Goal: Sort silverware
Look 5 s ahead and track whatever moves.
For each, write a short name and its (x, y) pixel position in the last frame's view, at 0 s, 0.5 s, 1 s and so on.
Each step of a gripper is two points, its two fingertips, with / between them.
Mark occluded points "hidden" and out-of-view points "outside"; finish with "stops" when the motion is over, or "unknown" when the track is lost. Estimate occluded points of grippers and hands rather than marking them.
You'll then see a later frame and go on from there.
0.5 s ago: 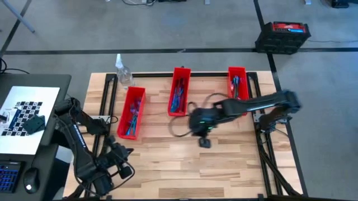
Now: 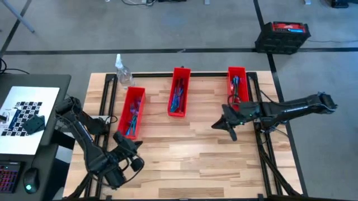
left gripper: (142, 141)/(143, 142) (145, 139)/(145, 140) (147, 136)/(148, 137) (150, 133)/(150, 135) (158, 134)/(159, 136) (158, 132)/(158, 133) (146, 126)/(146, 127) (140, 124)/(140, 125) stops
right gripper: (211, 126)/(212, 127) (216, 122)/(216, 123) (220, 117)/(220, 118) (224, 112)/(224, 113) (222, 114)/(222, 115) stops

